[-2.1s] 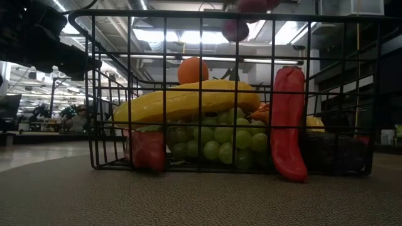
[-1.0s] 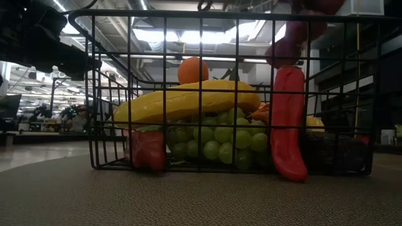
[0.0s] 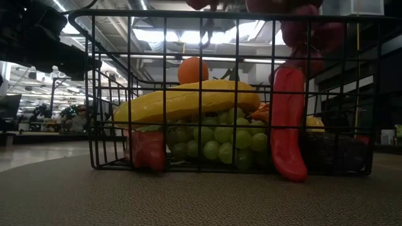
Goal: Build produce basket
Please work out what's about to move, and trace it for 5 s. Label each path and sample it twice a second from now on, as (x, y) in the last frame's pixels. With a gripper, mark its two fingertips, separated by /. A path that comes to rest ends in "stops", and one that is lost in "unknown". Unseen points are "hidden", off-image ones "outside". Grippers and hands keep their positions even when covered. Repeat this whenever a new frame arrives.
bunch of purple onions: (284, 18) (279, 21) (273, 24) (280, 26) (286, 29) (292, 29) (294, 28) (290, 28) (287, 28) (285, 29) (279, 31)
long red chili pepper: (287, 124) (298, 124) (310, 124) stops
black wire basket: (232, 94) (245, 94) (258, 95) stops
robot's right gripper: (235, 3)/(236, 6) (229, 19)/(231, 22) (226, 24)/(227, 27) (223, 15)/(224, 18) (230, 12)/(230, 16) (234, 5)/(234, 10) (231, 0)/(231, 5) (240, 11)/(239, 15) (239, 15)/(239, 20) (240, 18)/(239, 22) (237, 23)/(237, 27)

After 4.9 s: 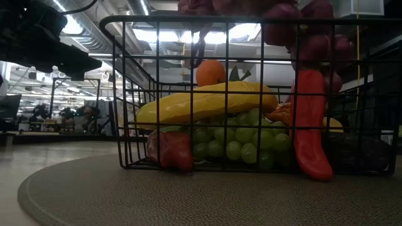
bunch of purple onions: (281, 30) (271, 35) (254, 43) (237, 50) (230, 50) (228, 50) (230, 52) (232, 54) (236, 54) stops
robot's right gripper: (236, 23)/(237, 27) (230, 17)/(230, 25) (226, 5)/(226, 24) (208, 40)/(213, 49) (203, 68)/(205, 79) (207, 42)/(204, 59) (231, 61)/(224, 76) (228, 12)/(223, 32) (335, 34)/(318, 53) (273, 7)/(263, 20) (367, 1)/(343, 23)

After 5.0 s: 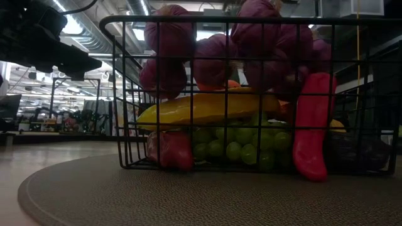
bunch of purple onions: (237, 53) (237, 53) (235, 53) (231, 53) (231, 53) (218, 52) (214, 51) (217, 51) (220, 56) (224, 60) (224, 60)
long red chili pepper: (312, 127) (312, 127) (312, 127) (312, 127) (312, 127) (303, 107) (290, 76) hidden hidden (200, 13) (197, 44)
black wire basket: (258, 95) (258, 95) (257, 96) (256, 96) (256, 96) (252, 95) stops
robot's right gripper: (367, 1)/(343, 23) (350, 77)/(336, 86) (330, 98)/(324, 103) (316, 102)/(314, 105) (318, 103)/(317, 104) (312, 87)/(312, 88) (307, 41)/(307, 42) outside outside outside (246, 55)/(246, 56)

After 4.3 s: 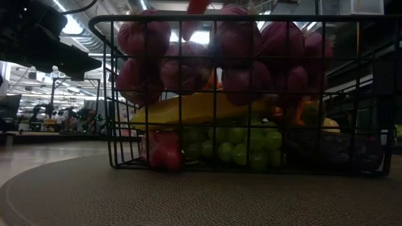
long red chili pepper: (201, 0) (198, 31) (195, 63) (192, 94) stops
robot's right gripper: outside (234, 30)/(233, 31) (275, 62)/(273, 65) (342, 59)/(333, 65) (338, 35)/(328, 42) outside/(312, 7) outside (326, 16)/(318, 25) (333, 32)/(323, 41) (321, 65)/(314, 71) (322, 72)/(315, 78)

